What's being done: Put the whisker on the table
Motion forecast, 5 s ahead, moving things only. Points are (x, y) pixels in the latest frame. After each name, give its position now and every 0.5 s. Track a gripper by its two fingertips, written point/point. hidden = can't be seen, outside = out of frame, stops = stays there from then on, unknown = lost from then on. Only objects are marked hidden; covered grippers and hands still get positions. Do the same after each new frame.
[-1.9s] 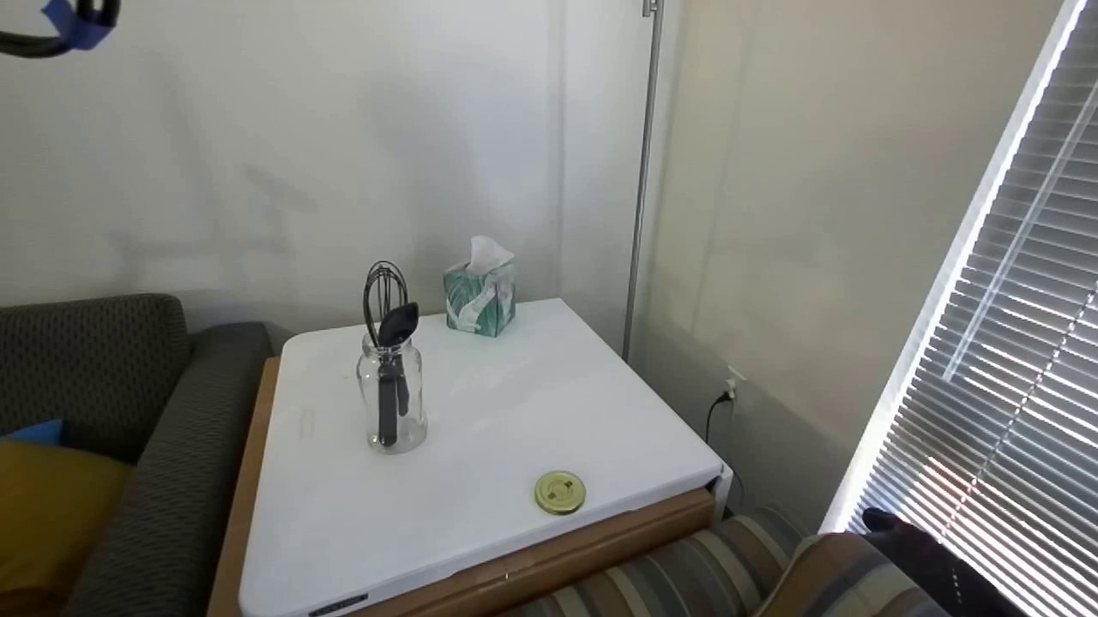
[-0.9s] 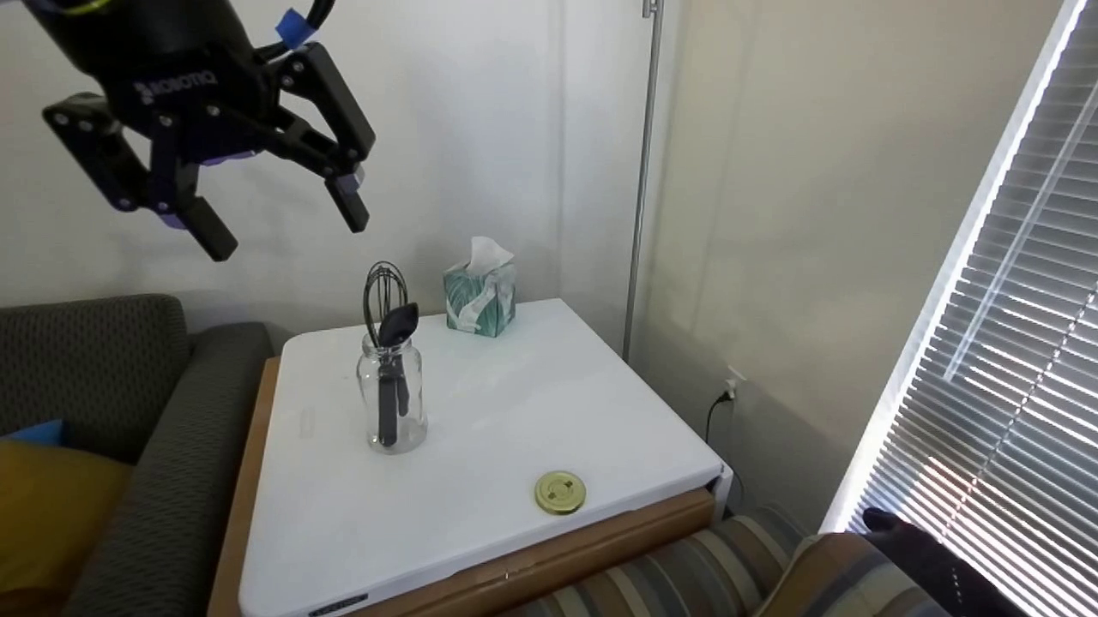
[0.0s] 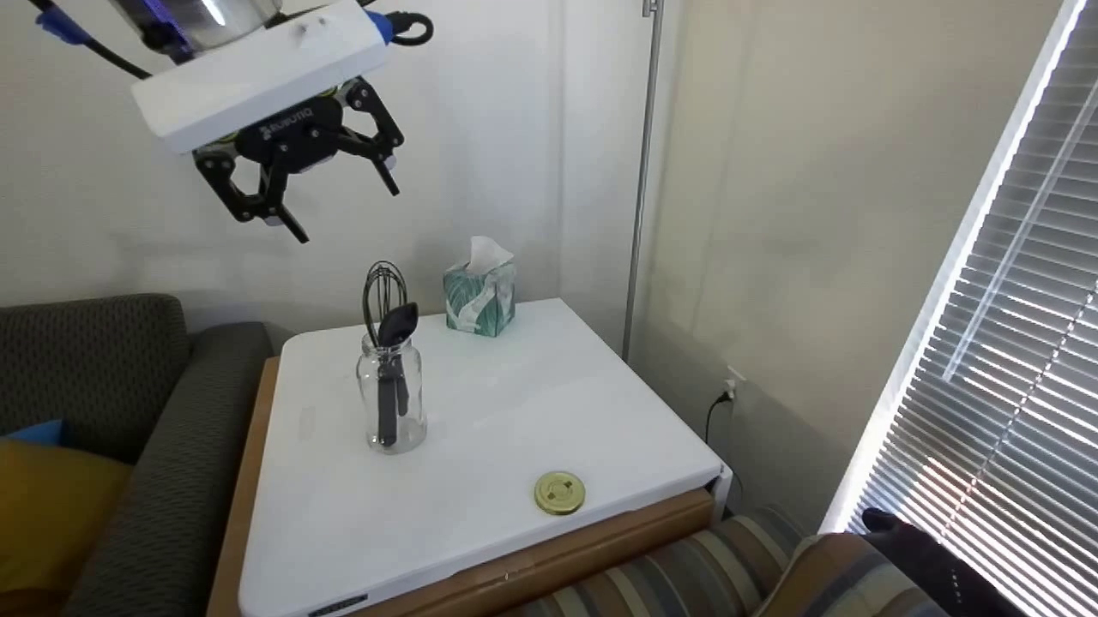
wire whisk with black handle: (386, 348) (386, 348) (386, 348) (386, 348) (386, 348) (386, 348) (384, 348) (383, 344) (383, 315) (384, 286) (383, 249)
black two-finger robot gripper: (304, 240)/(396, 192) (336, 254)/(417, 209) (369, 268)/(438, 227) (399, 281)/(458, 243) (388, 278)/(446, 248) (376, 287)/(417, 270) (383, 291)/(398, 285) (386, 285)/(393, 281) (386, 252)/(392, 249) (386, 220)/(392, 217) (379, 177)/(384, 174)

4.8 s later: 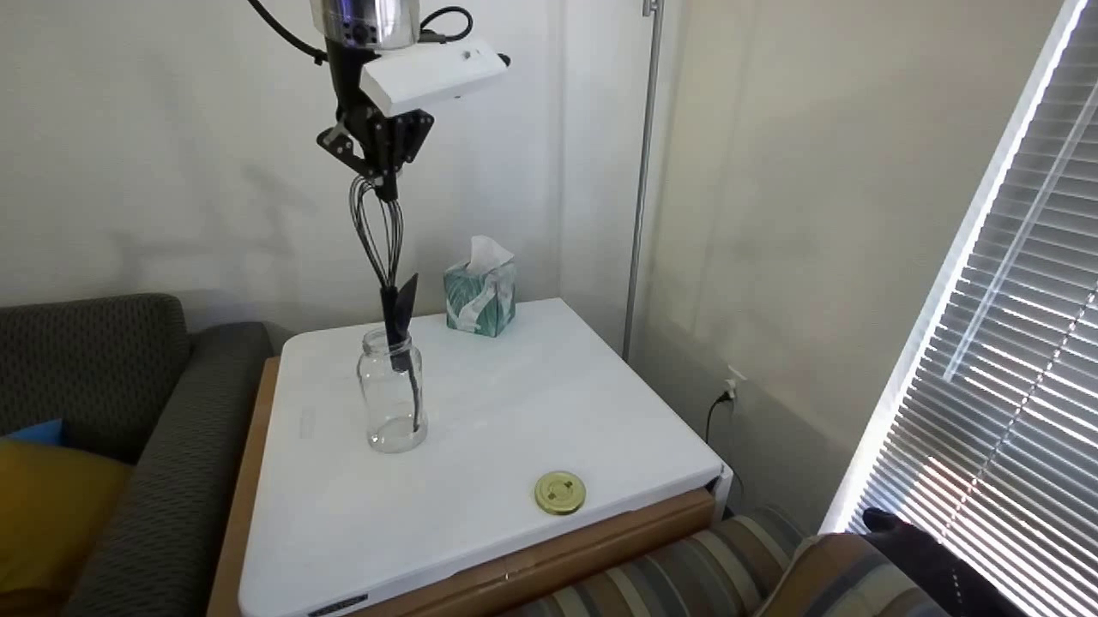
wire whisk with black handle: (384, 269) (382, 218) (377, 184) (359, 268) (342, 351) (329, 420) (328, 429) (330, 437) (348, 457) (376, 489) (398, 513)
black two-finger robot gripper: (386, 201)/(391, 197) (368, 143)/(374, 139) (348, 103)/(355, 100) (322, 181)/(329, 177) (296, 258)/(304, 255) (274, 326)/(283, 323) (274, 350)/(282, 347) (280, 363)/(288, 359) (298, 382)/(306, 376) (322, 409)/(331, 404) (343, 430)/(351, 425)

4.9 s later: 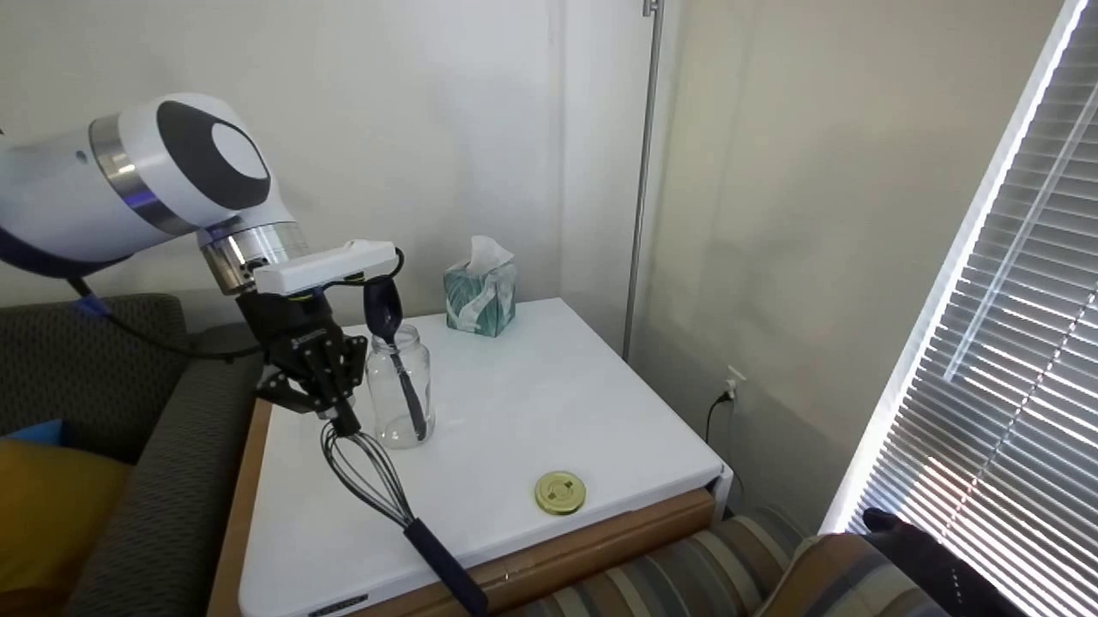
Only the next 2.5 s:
wire whisk with black handle: (400, 516) (389, 502) (375, 521) stops
black two-finger robot gripper: (343, 434)/(352, 428) (339, 414)/(351, 406) (324, 403)/(355, 382) (297, 356)/(359, 321) (274, 264)/(355, 230) (259, 204)/(345, 171)

